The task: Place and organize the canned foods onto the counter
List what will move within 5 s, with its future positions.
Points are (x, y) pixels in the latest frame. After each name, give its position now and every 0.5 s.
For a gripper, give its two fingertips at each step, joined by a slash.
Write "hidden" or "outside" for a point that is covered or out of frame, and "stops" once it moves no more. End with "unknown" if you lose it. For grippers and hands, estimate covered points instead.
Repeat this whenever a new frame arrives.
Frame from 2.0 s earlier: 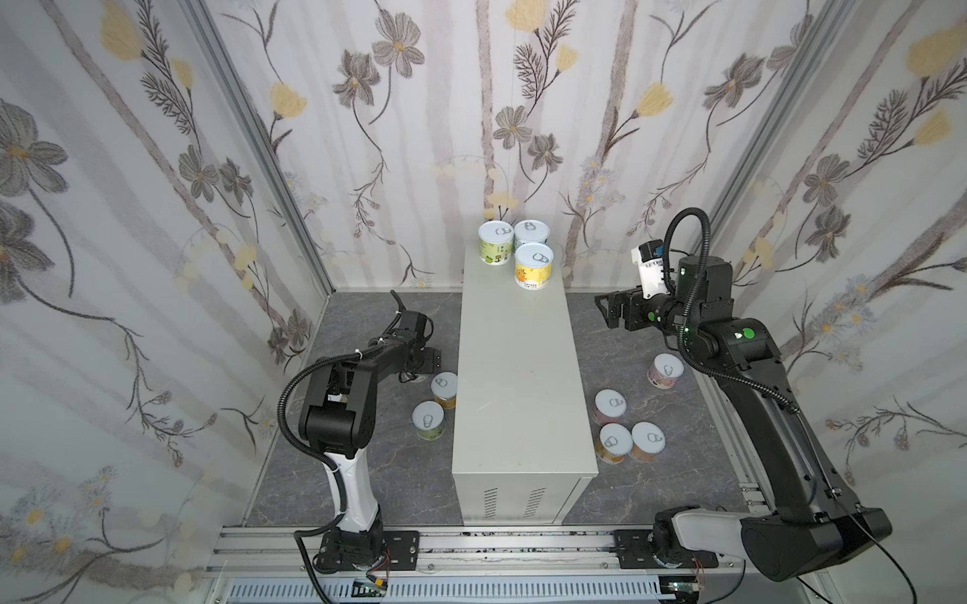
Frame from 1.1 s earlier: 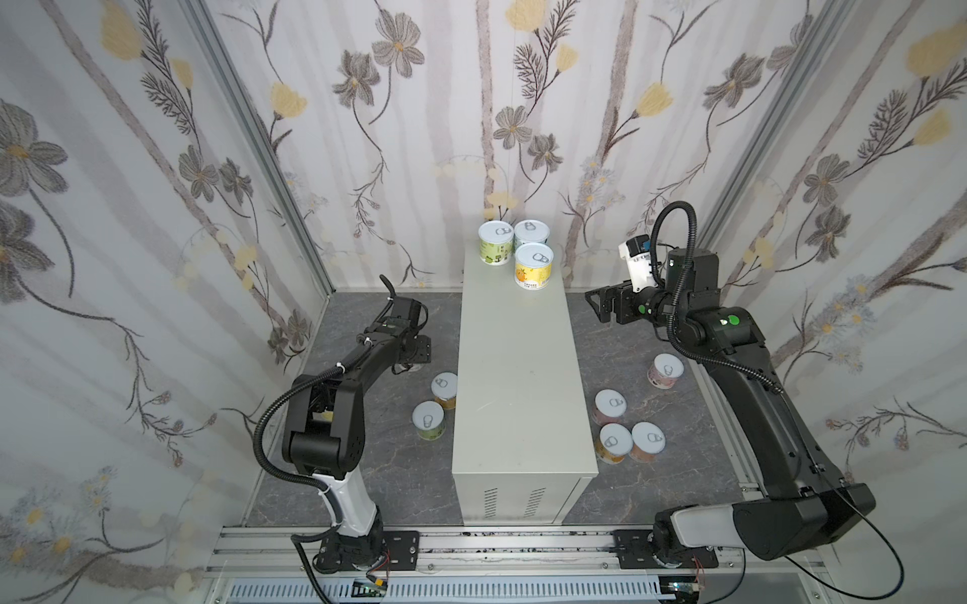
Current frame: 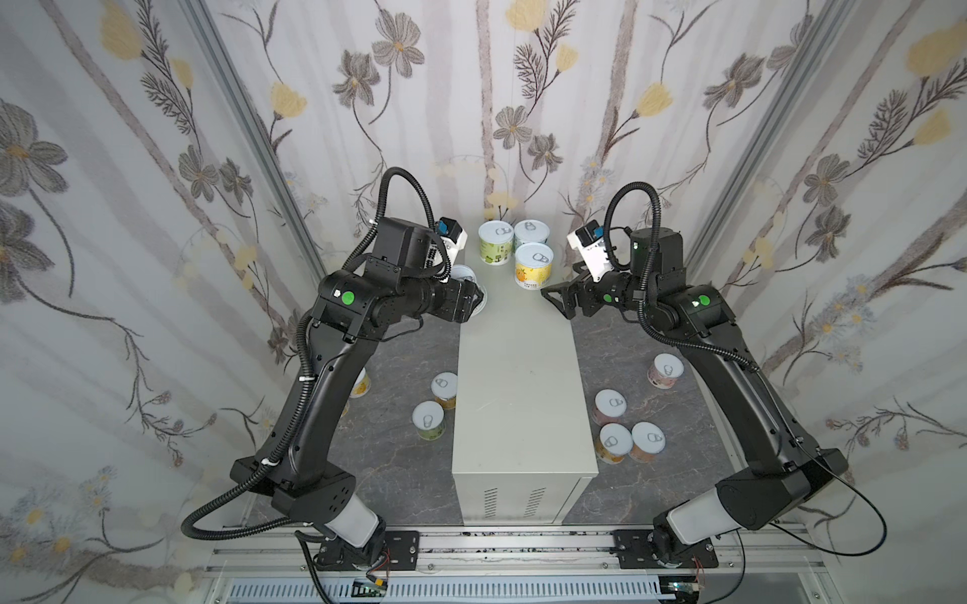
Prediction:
light blue can: (465, 290) (487, 298) (488, 300) (488, 300) (488, 295) (488, 289) (489, 283) (491, 275) (494, 272) stops
robot's left gripper: (449, 285)/(480, 297) (477, 294)/(508, 309) (478, 293)/(513, 311) (463, 311)/(498, 330) (465, 305)/(495, 319) (469, 293)/(498, 306) (467, 283)/(495, 293) (471, 275)/(498, 286) (474, 270)/(500, 281) stops

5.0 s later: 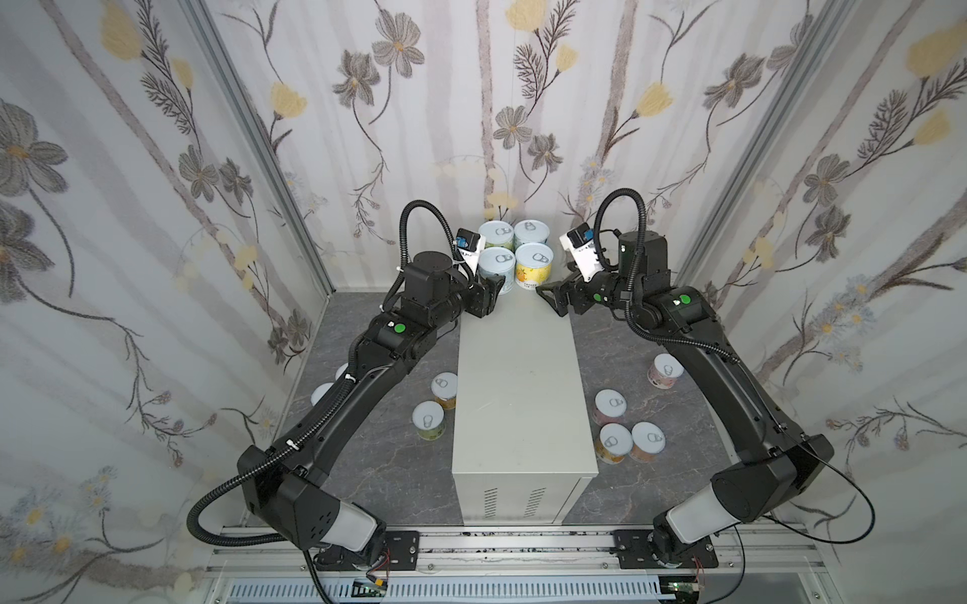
robot's right gripper: (538, 289)/(568, 266) (537, 289)/(567, 267) (539, 288)/(563, 270) (540, 286)/(562, 269) (538, 287)/(558, 272) (537, 286)/(556, 272) (537, 286)/(553, 273) (537, 287)/(553, 273) (537, 287)/(554, 273) (538, 288)/(555, 273) (580, 290)/(607, 275)

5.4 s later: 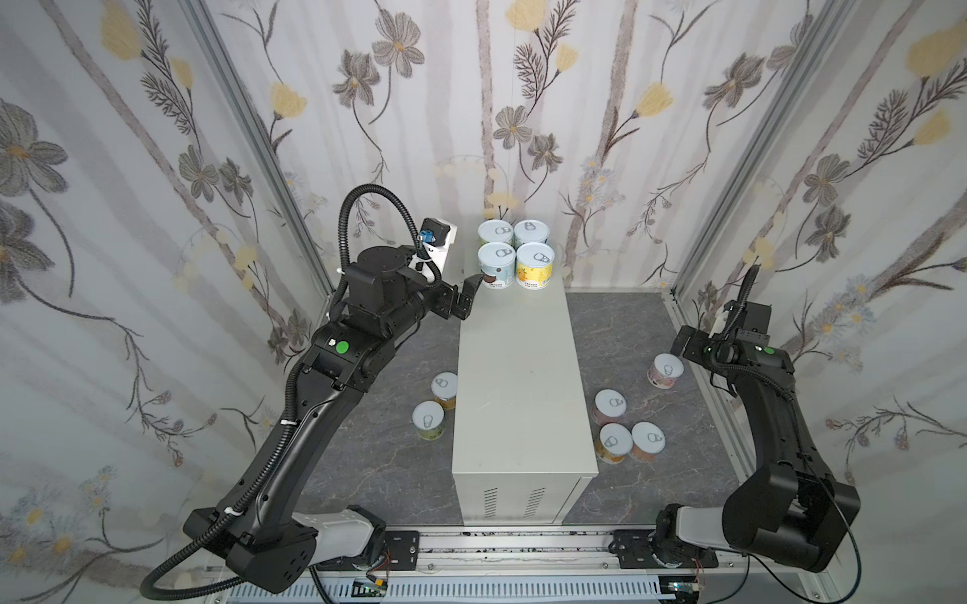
pink can: (665, 370) (664, 370) (659, 370) (654, 367) (654, 374) (621, 336) (587, 301) (558, 309) (550, 315) stops
robot's left gripper: (436, 251)/(481, 275) (413, 256)/(461, 280) (418, 252)/(465, 277) (420, 257)/(466, 281) (408, 258)/(456, 284) (399, 272)/(445, 300) (430, 285)/(469, 321) (447, 293)/(482, 332) stops
robot's right gripper: (675, 341)/(714, 358) (661, 352)/(695, 368) (639, 359)/(673, 372) (644, 360)/(668, 367) (644, 364)/(669, 372) (649, 324)/(680, 332) (575, 291)/(609, 288) (539, 308)/(572, 297) (529, 318)/(563, 303) (530, 325)/(572, 304) (550, 349)/(589, 326)

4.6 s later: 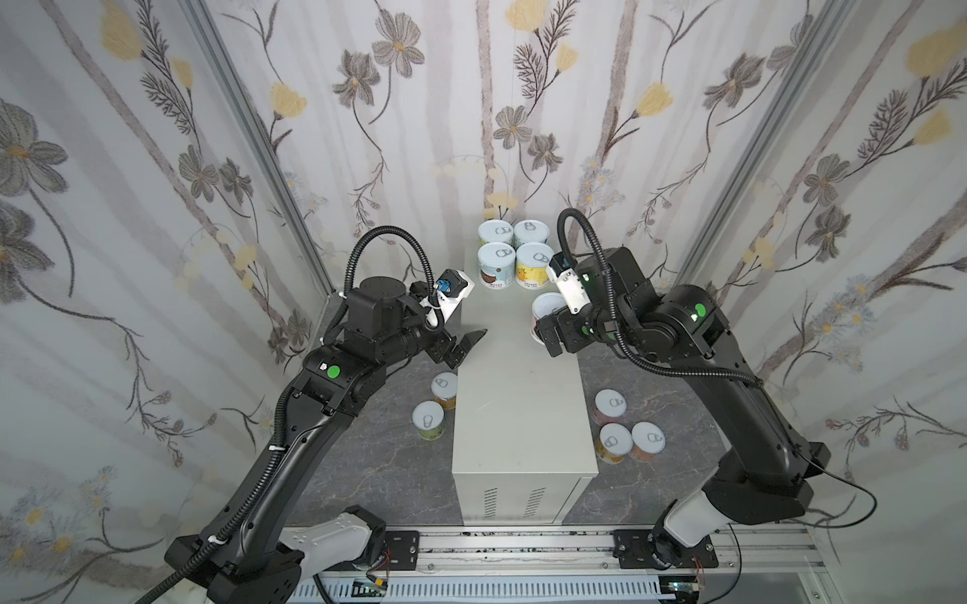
pink can: (550, 317) (552, 318) (553, 315) (551, 305) (546, 297) (543, 295) stops
robot's left gripper: (451, 294)/(485, 331) (452, 294)/(485, 330) (453, 290)/(486, 327) (454, 291)/(487, 328) (453, 290)/(486, 327) (454, 290)/(487, 326) (454, 291)/(488, 327) (453, 292)/(487, 328) (453, 294)/(486, 330) (441, 289)/(477, 324) (336, 341)/(381, 337)
robot's right gripper: (537, 330)/(579, 308) (550, 350)/(590, 326) (545, 330)/(576, 312) (543, 316)/(570, 299) (539, 308)/(565, 292) (536, 309)/(561, 294) (537, 310)/(561, 295) (535, 311)/(559, 296) (534, 311)/(557, 297) (532, 313)/(563, 294) (543, 312)/(580, 286)

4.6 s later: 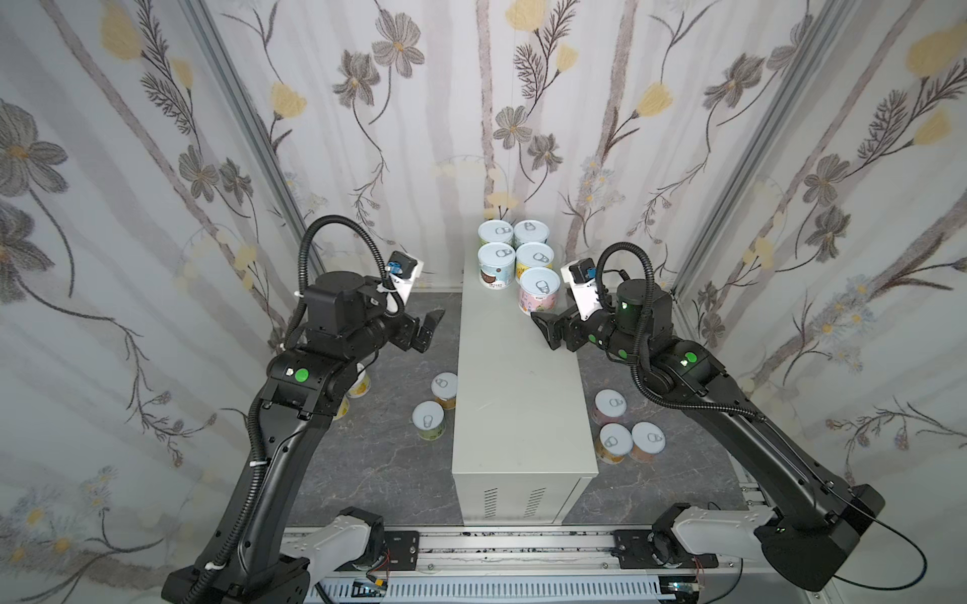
yellow can: (332, 402) (332, 402) (332, 402) (332, 402) (332, 402) (333, 400) (329, 391) (331, 344) (414, 294) (448, 302) (482, 310)
robot's left gripper: (400, 285)/(443, 311) (326, 362)/(367, 350) (320, 386)/(359, 370) (308, 412)/(347, 392) (315, 414)/(353, 397) (320, 408)/(347, 397) (316, 398)/(343, 387) (317, 347)/(347, 338) (394, 297)/(426, 299) (463, 298)/(493, 312) (465, 300)/(502, 318)
robot's right gripper: (532, 315)/(567, 292) (553, 304)/(592, 279) (582, 278)/(624, 258) (578, 278)/(615, 258) (572, 278)/(607, 257) (573, 277)/(607, 257) (572, 278)/(605, 257) (571, 278)/(603, 255) (568, 284)/(599, 257) (571, 303)/(603, 272) (574, 309)/(607, 277)

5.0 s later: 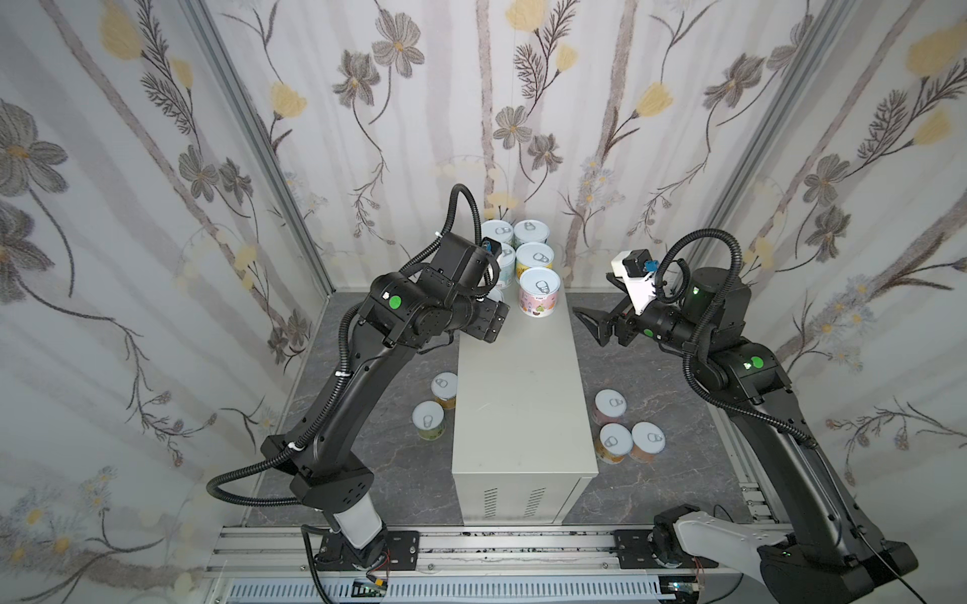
yellow can: (482, 310) (482, 310) (483, 307) (485, 302) (486, 296) (490, 295) (493, 294) stops
robot's left gripper: (465, 300)/(502, 318) (446, 306)/(489, 329) (449, 316)/(480, 333) (463, 308)/(486, 321) (466, 301)/(487, 312) (470, 298)/(488, 309) stops
robot's right gripper: (574, 309)/(607, 277) (571, 320)/(601, 286) (544, 320)/(569, 285) (538, 312)/(563, 280) (537, 313)/(563, 282) (539, 311)/(567, 281) (541, 309)/(567, 281) (542, 307)/(566, 282) (542, 308)/(563, 286) stops

